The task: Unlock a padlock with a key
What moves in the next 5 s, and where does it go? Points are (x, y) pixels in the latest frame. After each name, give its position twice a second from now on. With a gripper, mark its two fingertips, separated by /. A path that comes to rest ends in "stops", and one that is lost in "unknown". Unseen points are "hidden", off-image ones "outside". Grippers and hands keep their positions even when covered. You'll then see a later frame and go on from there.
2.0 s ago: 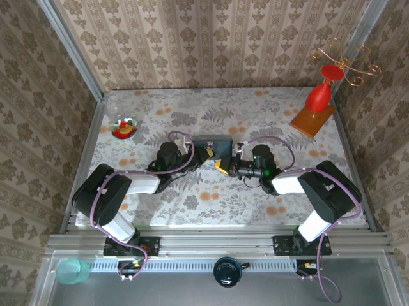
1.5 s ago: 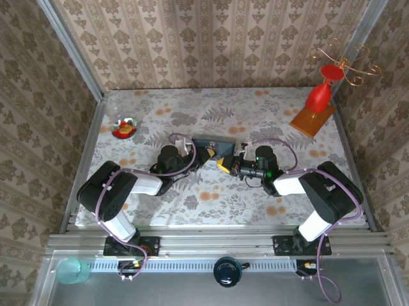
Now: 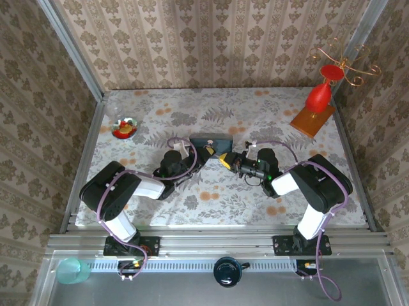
small black padlock: (211, 149) (211, 149) (211, 149) (211, 148) (211, 148) (211, 148) (211, 147) (212, 148) (214, 154) (214, 160) (214, 162)
small silver key: (215, 154) (215, 154) (215, 154) (215, 154) (215, 153) (215, 153) (215, 152) (215, 154) (217, 162) (218, 168) (218, 170)
robot's left gripper: (213, 151)/(214, 150) (214, 152)/(215, 151) (214, 152)/(214, 151) (214, 152)/(214, 151) (214, 151)/(214, 150) (214, 150)/(215, 149) (214, 150)/(215, 149) (215, 150)/(215, 149) (217, 157)/(218, 156) (215, 163)/(216, 162) (214, 164)/(215, 163)
robot's right gripper: (220, 157)/(220, 157) (220, 158)/(220, 158) (219, 158)/(219, 158) (219, 158)/(219, 158) (218, 157)/(218, 157) (216, 155)/(216, 155) (216, 154)/(216, 155) (217, 154)/(217, 154) (218, 158)/(222, 164) (225, 160)/(232, 160) (226, 179)/(234, 171)

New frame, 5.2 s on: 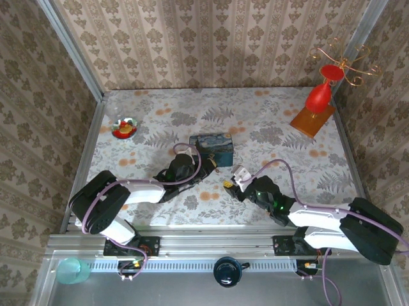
robot's right gripper: (224, 180)/(232, 172) (220, 177)/(226, 170) (216, 172)/(222, 166) (217, 172)/(222, 167) (219, 172)/(222, 170) (219, 168)/(221, 167) (221, 171)/(224, 171) (219, 173)/(226, 168) (218, 170)/(223, 166) (218, 169)/(219, 169) (218, 172)/(224, 169)

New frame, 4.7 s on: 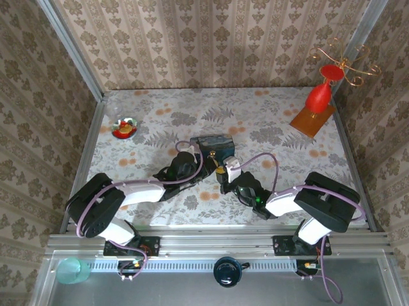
blue Starry Night tin box: (213, 150) (210, 154) (208, 156) (208, 157) (208, 157) (208, 156) (208, 154) stops
small black padlock: (215, 161) (209, 170) hidden (202, 179) (202, 179) (203, 178) (206, 176) (207, 175) (207, 175) (209, 174) (213, 173)
small silver key: (219, 168) hidden hidden (203, 187) (203, 187) (203, 187) (205, 185) (205, 184) (205, 184) (207, 183) (209, 180)
robot's left gripper: (216, 164)/(217, 163) (209, 170)/(211, 169) (203, 178)/(205, 178) (196, 170)/(206, 171) (174, 152)/(189, 151) (183, 154)/(197, 153) (185, 154)/(199, 154) (184, 155)/(198, 154) (184, 156)/(198, 154) (186, 156)/(199, 154) (188, 157)/(201, 155)
robot's right gripper: (217, 169)/(218, 168) (222, 169)/(230, 166) (226, 173)/(235, 170) (218, 175)/(226, 173) (205, 181)/(213, 180) (202, 179)/(211, 178) (209, 171)/(218, 171) (204, 176)/(212, 176) (206, 176)/(209, 176) (210, 176)/(211, 176) (214, 174)/(215, 174)

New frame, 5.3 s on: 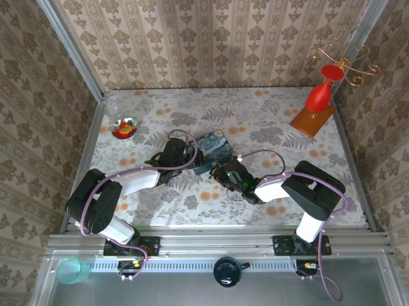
blue Starry Night tin box: (211, 152) (212, 151) (213, 150) (214, 150) (215, 150) (216, 150) (216, 149) (217, 149) (219, 149) stops
small black padlock: (215, 171) (218, 169) (222, 166) (224, 164) (226, 163) (226, 162) (227, 162) (228, 160) (231, 160) stops
small silver key: (210, 177) (212, 173) (216, 170) (220, 171) (221, 171) (222, 169) (223, 168) (224, 166) (227, 166) (230, 166) (230, 165)
robot's right gripper: (215, 171)/(216, 172) (217, 168)/(218, 169) (222, 165)/(223, 166) (224, 166)/(225, 166) (227, 165)/(227, 165) (227, 164)/(227, 164) (229, 164)/(229, 164) (229, 163)/(229, 163) (232, 161)/(232, 162) (234, 161)/(234, 162) (236, 158)/(236, 158)

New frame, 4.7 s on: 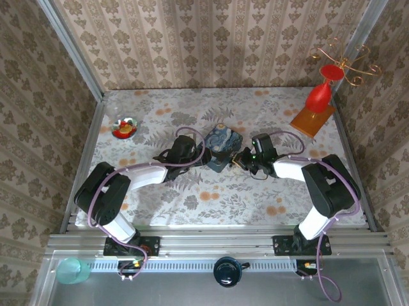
small black padlock: (234, 159) (233, 158) (233, 158) (232, 157) (232, 156) (231, 155) (232, 155) (231, 155) (229, 154) (227, 154) (226, 160)
robot's right gripper: (235, 160)/(236, 160) (237, 159)/(237, 160) (235, 159)/(235, 159) (235, 157)/(235, 157) (234, 156)/(235, 156) (234, 156)/(234, 156) (233, 154)/(233, 155) (234, 154)/(234, 154) (231, 154)/(231, 155) (228, 154)/(229, 154) (231, 159)/(234, 163)

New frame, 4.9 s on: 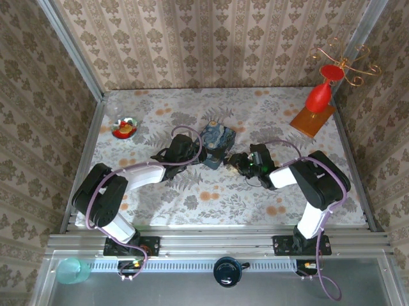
small black padlock: (226, 160) (227, 160) (228, 160) (228, 160) (227, 160) (228, 159) (233, 157) (241, 160) (244, 162) (248, 166) (257, 169)
small silver key: (228, 167) (228, 167) (228, 168) hidden hidden hidden hidden hidden (244, 170) (248, 175) (258, 177)
robot's left gripper: (190, 154)/(203, 151) (190, 155)/(203, 152) (189, 155)/(203, 152) (189, 155)/(203, 152) (189, 155)/(203, 152) (191, 156)/(204, 154) (192, 157)/(205, 154) (191, 157)/(204, 154) (170, 159)/(186, 157) (150, 157)/(168, 155) (122, 150)/(147, 145)
robot's right gripper: (230, 159)/(233, 163) (234, 154)/(238, 157) (225, 162)/(231, 163) (225, 161)/(228, 162) (227, 162)/(228, 163) (227, 159)/(228, 160) (230, 153)/(232, 154) (242, 157)/(243, 158) (242, 165)/(243, 165) (246, 167)/(254, 169) (266, 145)/(283, 147)

